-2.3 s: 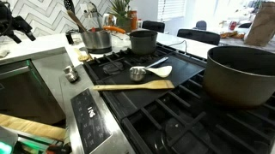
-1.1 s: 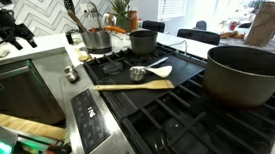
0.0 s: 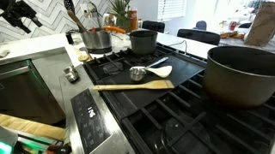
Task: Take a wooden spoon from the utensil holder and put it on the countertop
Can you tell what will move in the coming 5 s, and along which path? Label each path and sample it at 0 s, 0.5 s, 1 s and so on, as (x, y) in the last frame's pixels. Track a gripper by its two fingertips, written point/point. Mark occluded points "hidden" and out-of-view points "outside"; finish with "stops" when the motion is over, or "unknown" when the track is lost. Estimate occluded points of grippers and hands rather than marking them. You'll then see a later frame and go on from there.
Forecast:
dark wooden spoon: (80, 26) (80, 26) (80, 26) (80, 26) (80, 26) (80, 23) (76, 15) (76, 14) (62, 7) (49, 11) (49, 21)
gripper: (41, 27)/(30, 33) (54, 13)/(48, 22) (63, 5)/(57, 15) (71, 7)/(66, 13) (74, 12)/(71, 15) (72, 8)/(72, 9) outside outside outside outside (42, 9)/(41, 8)

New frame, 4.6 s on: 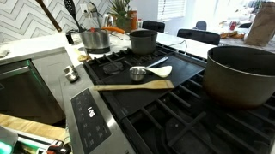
dark wooden spoon: (47, 12) (50, 23) (56, 30) (58, 32) (65, 38) (70, 39) (72, 40) (73, 41) (73, 41) (74, 43) (74, 44)
gripper: outside (45, 13)/(45, 12) (55, 28)/(55, 27) (56, 30)/(56, 29) (62, 35)/(62, 34) (68, 35)/(68, 34) (71, 35)/(70, 34) (72, 35)/(72, 35) (71, 35)/(71, 35) (72, 36)/(71, 36) (73, 39)/(73, 38)

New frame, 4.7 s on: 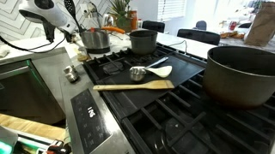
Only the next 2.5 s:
gripper: (72, 37)/(72, 36) (74, 41)/(73, 39) (76, 51)/(73, 44) (75, 49)/(70, 39) (68, 46)/(62, 37) (59, 44)/(53, 36)

